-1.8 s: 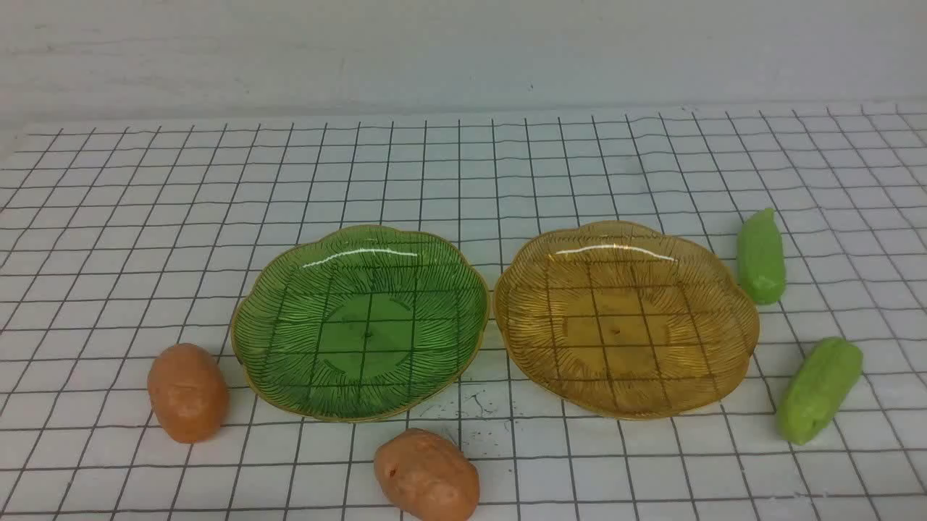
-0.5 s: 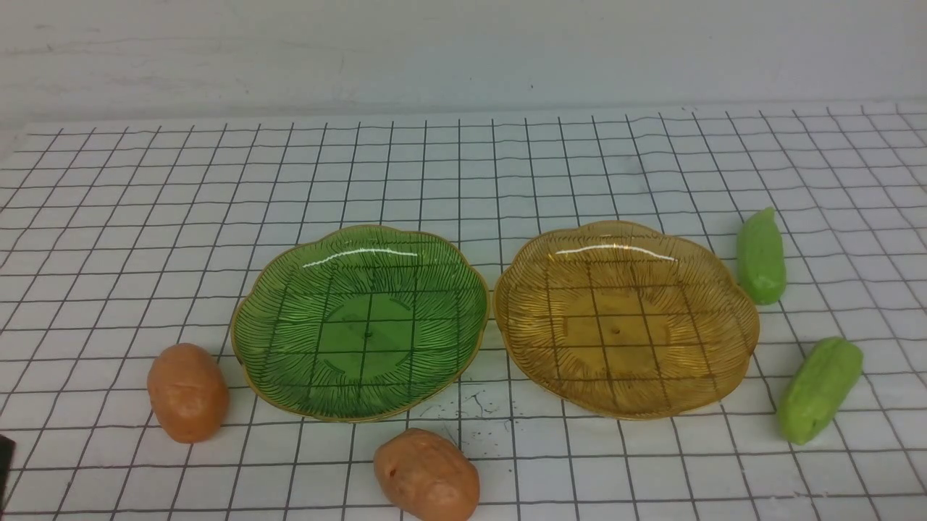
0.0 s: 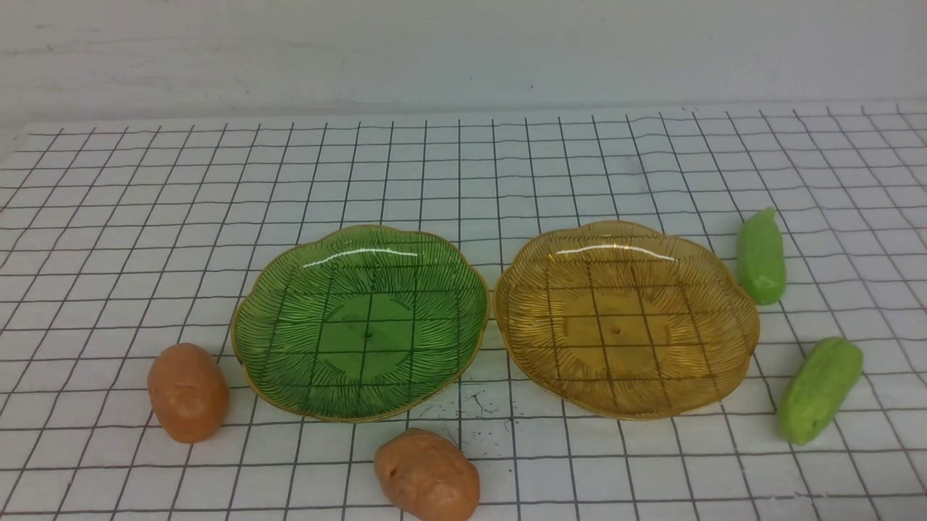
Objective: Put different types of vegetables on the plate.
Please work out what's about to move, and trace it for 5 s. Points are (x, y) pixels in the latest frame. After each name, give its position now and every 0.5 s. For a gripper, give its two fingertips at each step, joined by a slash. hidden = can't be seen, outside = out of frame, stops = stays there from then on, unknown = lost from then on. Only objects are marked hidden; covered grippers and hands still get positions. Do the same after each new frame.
brown potato: (188, 392) (188, 392) (188, 392) (188, 392) (188, 392) (169, 363) (222, 358) (275, 353) (327, 347) hidden hidden
robot's left gripper: outside (195, 314)/(195, 314) (121, 376)/(121, 376) (118, 354)/(165, 337) (139, 389)/(210, 355) (153, 360)/(209, 335) (289, 295)/(342, 287) (295, 309)/(362, 295) (314, 376)/(316, 376) (409, 480)/(411, 480) (391, 464)/(456, 469)
robot's right gripper: outside outside outside (893, 369)/(893, 369) (881, 383)/(881, 383) (881, 382)/(881, 382) (884, 373)/(884, 373) (879, 387)/(879, 387) (876, 394)/(876, 394) (873, 403)/(873, 403) (873, 404)/(873, 404)

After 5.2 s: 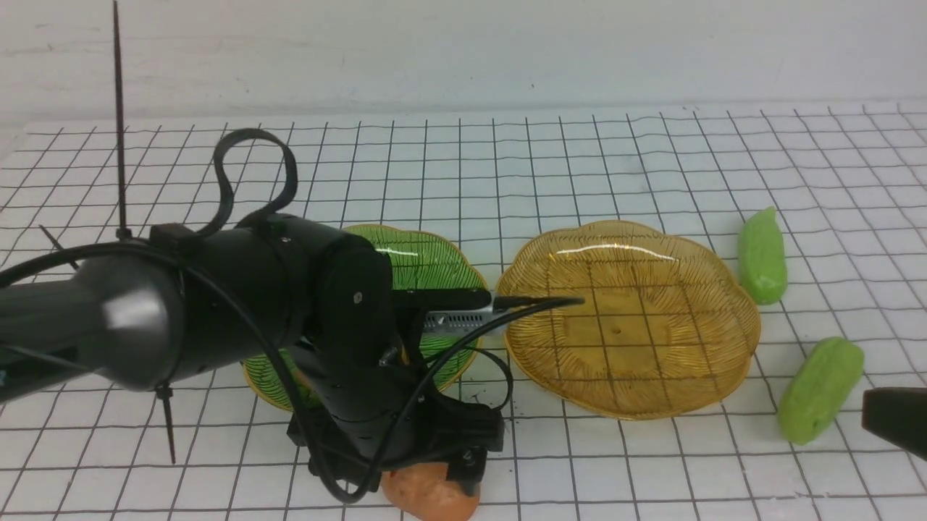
brown potato: (429, 478) (419, 475) (412, 399) (405, 324) (410, 299) (422, 309) stops
rounded green gourd: (821, 389) (821, 389) (821, 389) (821, 389) (821, 389) (821, 389) (821, 389) (826, 383) (811, 341) (672, 275) (651, 283)
robot's left gripper: (384, 481)/(471, 485) (379, 476)/(461, 485) (366, 489)/(431, 504) (394, 358)/(458, 374) (375, 317)/(430, 328) (341, 329)/(404, 347) (303, 279)/(303, 279) (239, 327)/(239, 327) (238, 328)/(238, 328) (229, 344)/(229, 344) (218, 362)/(218, 362)
robot's right gripper: (873, 405)/(873, 405) (872, 406)/(872, 406) (872, 406)/(872, 406) (872, 406)/(872, 406) (892, 419)/(892, 419) outside (889, 329)/outside (811, 364)/(886, 396) (821, 282)/(869, 302) (635, 252)/(679, 263) (671, 185)/(737, 190)

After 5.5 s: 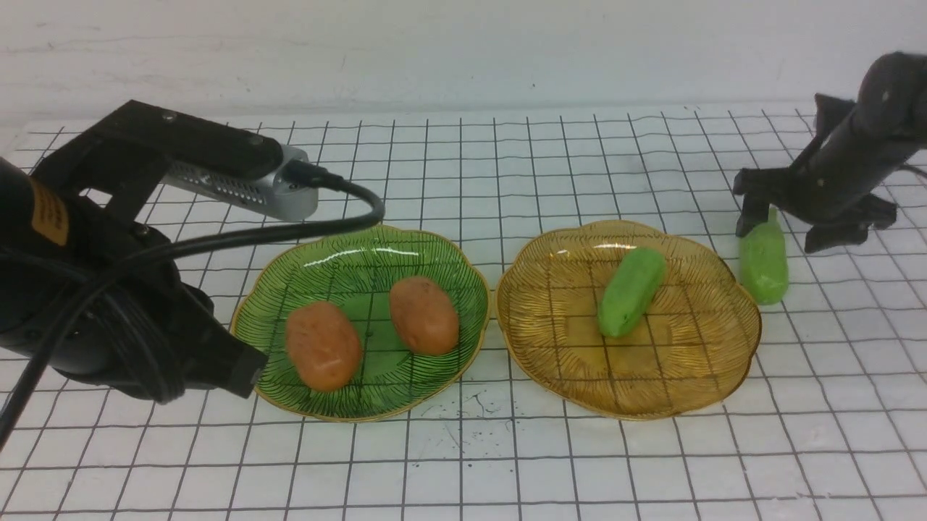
pointed green gourd: (762, 258) (792, 194) (729, 266) (677, 339) stops
robot's left gripper: (214, 368)/(214, 368) (212, 369)/(212, 369) (211, 368)/(211, 368) (208, 368)/(208, 368) (207, 368)/(207, 368) (225, 336)/(225, 336) (225, 309)/(225, 309) (146, 418)/(146, 418) (129, 421)/(129, 421) (52, 474)/(52, 474) outside
robot's right gripper: (743, 233)/(803, 245) (770, 169)/(809, 178) (701, 246)/(738, 256) (656, 260)/(718, 268) (896, 6)/outside outside outside stops

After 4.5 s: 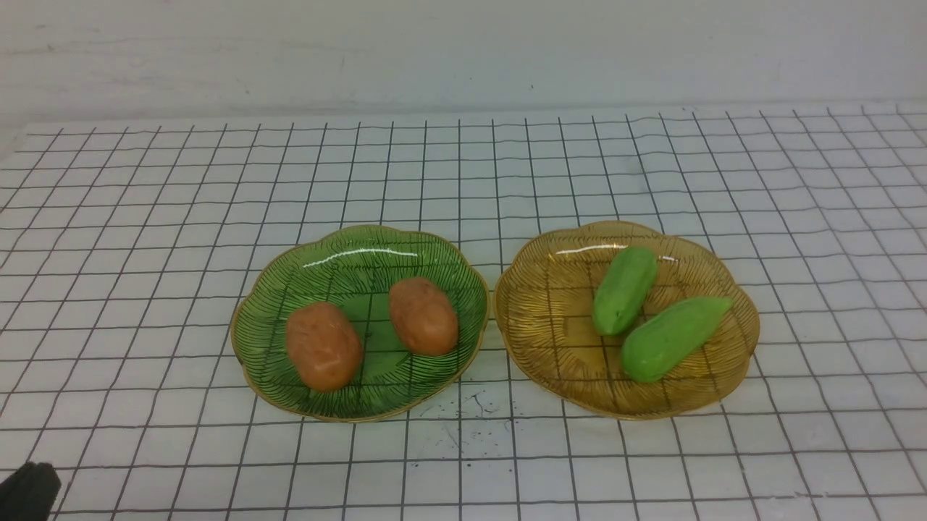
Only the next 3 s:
robot's left gripper: (52, 474)/(52, 474) outside stops

